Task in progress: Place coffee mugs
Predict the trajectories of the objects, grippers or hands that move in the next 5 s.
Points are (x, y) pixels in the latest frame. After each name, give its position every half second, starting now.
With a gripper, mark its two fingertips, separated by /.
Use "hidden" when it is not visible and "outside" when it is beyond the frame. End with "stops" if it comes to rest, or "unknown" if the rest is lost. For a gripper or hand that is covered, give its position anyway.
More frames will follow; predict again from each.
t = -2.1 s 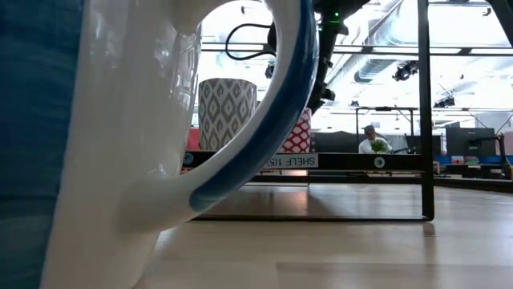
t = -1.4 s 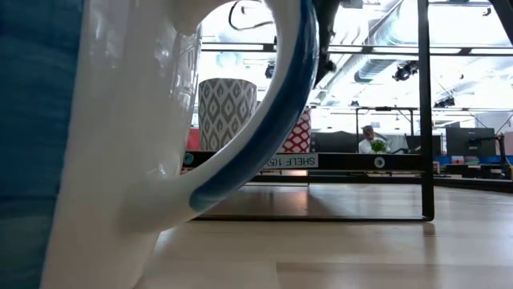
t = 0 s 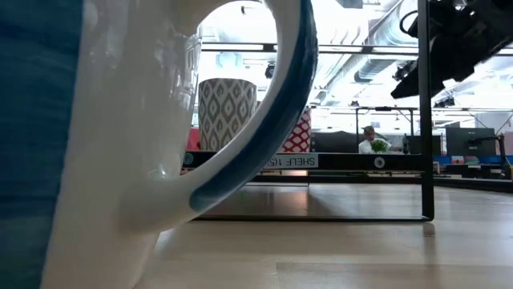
robot's left gripper: (144, 60)/(141, 51) (147, 53)/(143, 43) (149, 35)/(144, 27) (119, 11)/(119, 5) (92, 50)/(93, 42) (103, 79)/(107, 76) (102, 99)/(106, 97) (107, 116)/(111, 115) (115, 136)/(117, 135) (108, 142)/(108, 142) (120, 121)/(120, 121)
robot's right gripper: (395, 89)/(392, 93) (395, 72)/(388, 77) (399, 58)/(391, 64) (394, 64)/(388, 70) (395, 67)/(388, 74) (395, 70)/(389, 76) (395, 71)/(389, 78) (396, 75)/(389, 81) (396, 75)/(389, 82) (394, 78)/(388, 84) (393, 82)/(388, 88)

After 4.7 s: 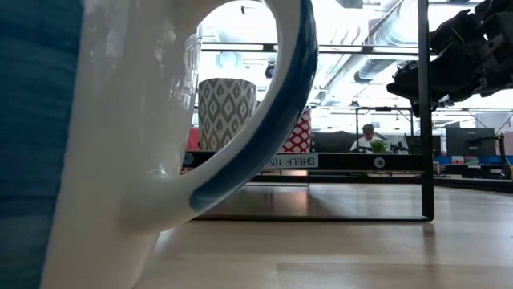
green faceted mug: hidden hidden hidden hidden (165, 37) (187, 60) (201, 79) (207, 91) (213, 94) (219, 98) (221, 100)
robot's left gripper: (104, 141)/(104, 140) (135, 95)/(135, 95) (153, 32)/(153, 32) (159, 11)/(159, 10) outside (181, 19)/(181, 19) (191, 43)/(191, 43) (205, 51)/(205, 51) (209, 60)/(209, 53) (231, 23)/(231, 12) outside

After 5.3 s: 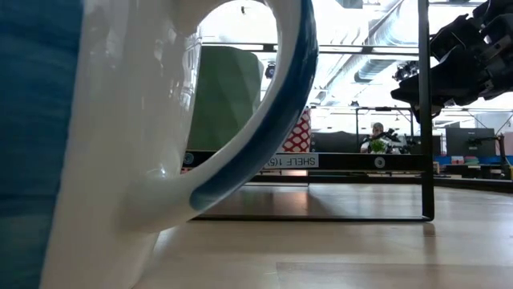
green faceted mug: (221, 100) (221, 100) (221, 100) (221, 102) (222, 104) (221, 108) (221, 109) (223, 111) stops
robot's left gripper: outside (213, 12)/(212, 8) (212, 25)/(211, 22) (211, 41)/(210, 39) (214, 46)/(213, 45) (212, 56)/(212, 54) (215, 58)/(214, 57) (217, 61)/(217, 60) (215, 66)/(214, 65) (207, 58)/(206, 57) (131, 1)/outside

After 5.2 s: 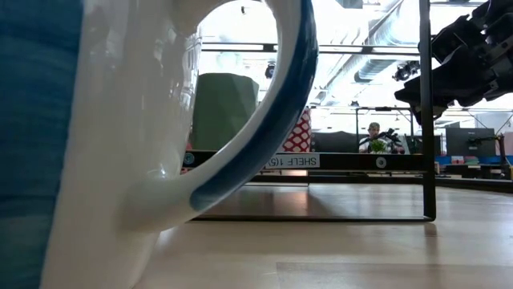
robot's left gripper: (117, 20)/(115, 19) (95, 56)/(94, 56) (108, 92)/(107, 91) (146, 93)/(145, 91) (152, 78)/(151, 77) stops
robot's right gripper: (402, 86)/(395, 93) (397, 88)/(391, 93) (388, 87)/(384, 92) (383, 69)/(379, 73) (417, 45)/(413, 54) (490, 57)/(488, 68) outside outside outside outside outside

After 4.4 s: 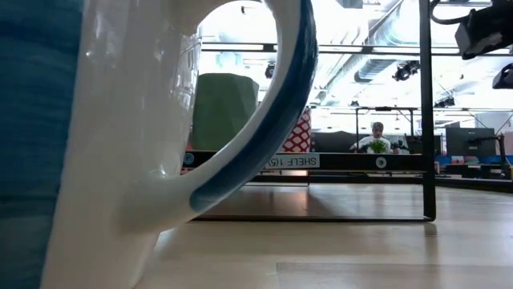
red mug with white handle: hidden (511, 128) (499, 141) (453, 122) (388, 89) (337, 96) (313, 113) (305, 116) (303, 121) stops
robot's left gripper: (154, 80)/(154, 79) (154, 80)/(154, 79) (154, 80)/(153, 79) (153, 83)/(152, 82) (152, 85)/(151, 84) (150, 89)/(150, 87) stops
robot's right gripper: outside outside (484, 133)/(484, 133) (441, 126)/(441, 126) (374, 76)/(374, 76) (326, 88)/(326, 88) (310, 109)/(310, 109) (301, 111)/(301, 111) (301, 115)/(301, 116) (299, 115)/(300, 116) (299, 104)/(300, 106)

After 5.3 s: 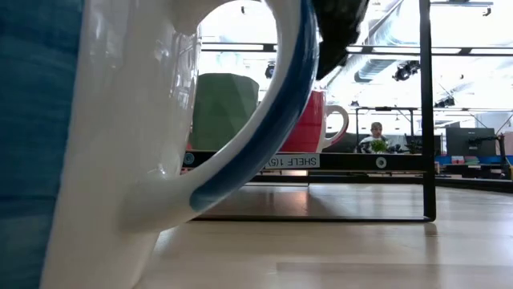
robot's left gripper: (149, 92)/(148, 91) (150, 91)/(149, 90) (150, 91)/(150, 90) (157, 66)/(156, 64) (157, 53)/(156, 51) (160, 46)/(159, 45) outside (76, 37)/(74, 32) (62, 57)/(58, 49) (60, 71)/(56, 65) (54, 80)/(48, 73)
robot's right gripper: (313, 76)/(314, 80) (401, 31)/(396, 40) outside outside (370, 93)/(368, 94) (402, 30)/(393, 37) (389, 58)/(381, 63) (389, 62)/(382, 67) (390, 70)/(382, 76) (390, 73)/(383, 78) (392, 78)/(384, 83)

